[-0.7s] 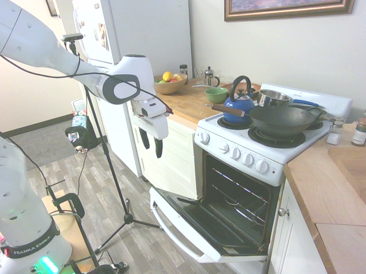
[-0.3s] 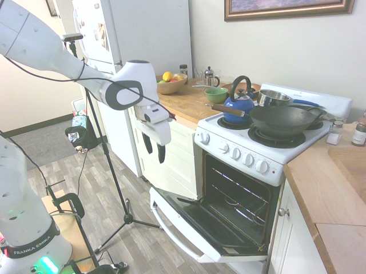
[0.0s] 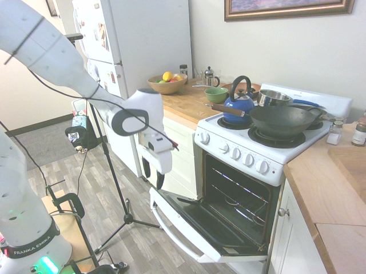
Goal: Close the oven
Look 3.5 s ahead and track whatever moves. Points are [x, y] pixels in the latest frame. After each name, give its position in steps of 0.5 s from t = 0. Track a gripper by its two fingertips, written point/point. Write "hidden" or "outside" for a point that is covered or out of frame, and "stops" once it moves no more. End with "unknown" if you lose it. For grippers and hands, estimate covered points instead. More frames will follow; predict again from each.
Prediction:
white oven door: [204, 228] [204, 228] [204, 228] [204, 228] [204, 228] [206, 227] [215, 220] [228, 207]
gripper: [160, 187]/[150, 177] [167, 213]/[156, 202] [175, 228]/[163, 216] [169, 238]/[158, 225] [173, 234]/[161, 222] [178, 234]/[166, 223] [186, 202]/[173, 194] [191, 173]/[179, 167]

